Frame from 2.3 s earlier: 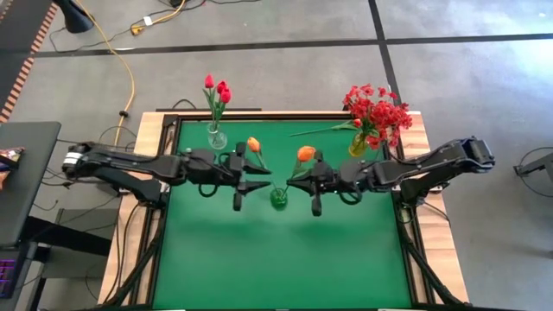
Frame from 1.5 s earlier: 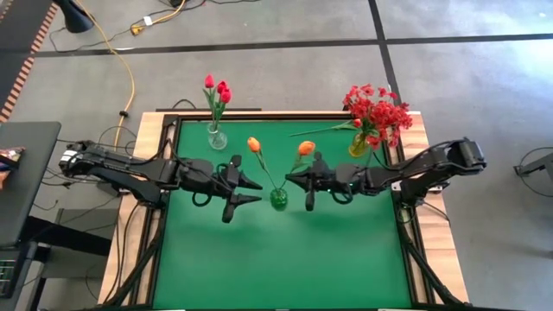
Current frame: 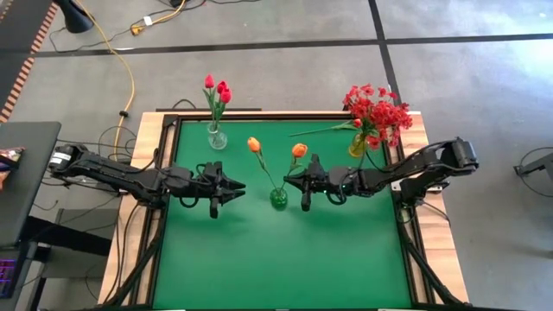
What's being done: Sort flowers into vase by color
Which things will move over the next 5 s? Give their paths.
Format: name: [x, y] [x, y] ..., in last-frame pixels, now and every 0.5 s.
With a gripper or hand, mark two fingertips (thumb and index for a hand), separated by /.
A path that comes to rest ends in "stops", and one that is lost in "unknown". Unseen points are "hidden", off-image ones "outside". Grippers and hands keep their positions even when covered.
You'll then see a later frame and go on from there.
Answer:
human hand: outside outside outside outside outside outside outside outside outside [365, 257]/[386, 249] [360, 272]/[378, 263]
robot's left gripper: [246, 188]/[246, 192] [245, 187]/[246, 192] [245, 184]/[246, 189] [245, 184]/[246, 189] [245, 185]/[246, 190] [245, 185]/[245, 191] [245, 187]/[245, 192] [245, 187]/[245, 192] [242, 180]/[242, 185] [239, 168]/[241, 172] [239, 169]/[241, 172]
robot's right gripper: [285, 179]/[285, 178] [282, 183]/[283, 179] [279, 190]/[281, 181] [281, 193]/[283, 181] [287, 191]/[291, 179] [291, 198]/[294, 185] [287, 181]/[289, 166] [302, 90]/[312, 78] [340, 46]/[352, 44] [340, 59]/[350, 59] [328, 89]/[336, 85]

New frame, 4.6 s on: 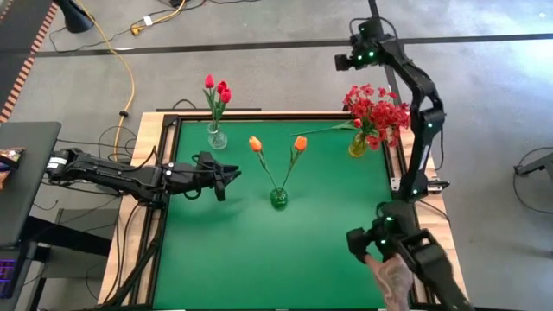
orange tulip: [335, 128] [335, 128] [335, 128] [335, 128] [336, 128] [335, 123] [325, 100] [308, 63] [305, 55] [285, 94] [284, 119]
human hand: [365, 257]/[386, 249] [361, 276]/[379, 267] [366, 290]/[381, 277] [369, 292]/[382, 268] [364, 292]/[375, 272] [358, 290]/[369, 273] [352, 278]/[361, 260] [342, 270]/[345, 251] outside outside outside
robot's left gripper: [239, 169]/[241, 172] [239, 169]/[241, 172] [239, 169]/[241, 172] [239, 170]/[241, 174] [239, 171]/[241, 174] [239, 170]/[241, 174] [239, 170]/[241, 173] [240, 169]/[242, 173] [241, 171]/[242, 175] [242, 183]/[242, 187] [241, 182]/[242, 186]
robot's right gripper: [338, 65]/[348, 65] [328, 94]/[335, 88] [327, 114]/[331, 106] [332, 131]/[332, 122] [329, 135]/[329, 126] [328, 132]/[328, 132] [314, 104]/[314, 103] [303, 64]/[303, 63] [292, 52]/[292, 51] [270, 109]/[269, 108] [279, 130]/[278, 130]

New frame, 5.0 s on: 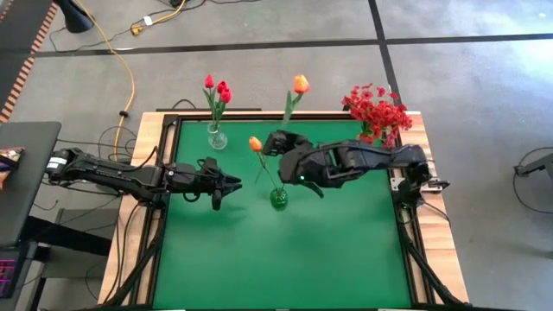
orange tulip: [284, 119] [295, 132] [298, 141] [294, 143] [292, 144] [292, 145] [291, 147] [289, 150] [285, 155] stops
robot's right gripper: [279, 130]/[278, 130] [290, 147]/[290, 147] [296, 149]/[295, 149] [294, 148]/[294, 148] [290, 151]/[290, 151] [288, 153]/[288, 153] [289, 154]/[289, 154] [287, 154]/[287, 154] [285, 162]/[284, 162] [283, 171]/[283, 171] [283, 171]/[283, 171]

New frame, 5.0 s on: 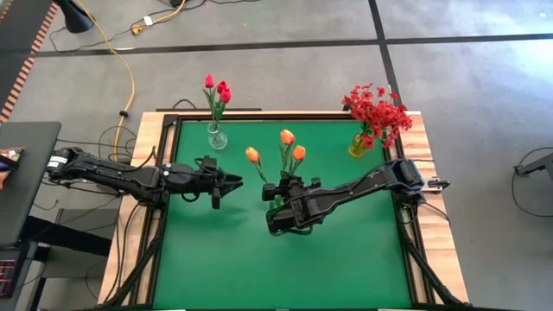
robot's left gripper: [242, 180]/[243, 184] [242, 181]/[243, 185] [241, 182]/[242, 187] [241, 179]/[242, 183] [242, 176]/[243, 180] [241, 176]/[242, 180] [227, 167]/[227, 172] [221, 155]/[222, 160] [222, 158]/[222, 163] [219, 163]/[220, 167] [213, 166]/[213, 167]
robot's right gripper: [283, 171]/[283, 171] [284, 174]/[281, 174] [286, 176]/[279, 177] [286, 181]/[276, 181] [298, 205]/[289, 200] [309, 212]/[304, 201] [331, 204]/[330, 200] [332, 201]/[332, 200] [337, 185]/[337, 185] [342, 174]/[342, 174] [343, 175]/[343, 175]

